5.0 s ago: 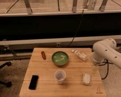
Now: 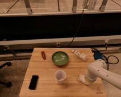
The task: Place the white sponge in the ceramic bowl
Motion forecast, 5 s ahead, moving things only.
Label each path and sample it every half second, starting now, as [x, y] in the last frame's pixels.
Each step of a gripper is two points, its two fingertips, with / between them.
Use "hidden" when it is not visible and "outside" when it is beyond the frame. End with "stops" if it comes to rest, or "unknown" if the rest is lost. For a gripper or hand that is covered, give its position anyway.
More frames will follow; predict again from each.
robot's right gripper: [86, 82]/[86, 82] [86, 80]/[85, 79] [86, 77]/[85, 76] [87, 81]/[82, 74] [88, 84]/[80, 72] [85, 78]/[81, 72] [87, 84]/[80, 74] [86, 81]/[79, 71] [86, 84]/[79, 73] [85, 82]/[79, 72] [85, 83]/[80, 75]

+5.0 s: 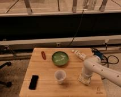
robot's right gripper: [85, 83]/[80, 75] [84, 82]/[78, 74] [82, 79]/[80, 76] [83, 80]/[79, 74] [81, 76]/[80, 75] [82, 82]/[78, 76] [81, 80]/[78, 74] [80, 78]/[79, 76] [82, 84]/[77, 75] [81, 80]/[77, 74] [80, 79]/[78, 74]

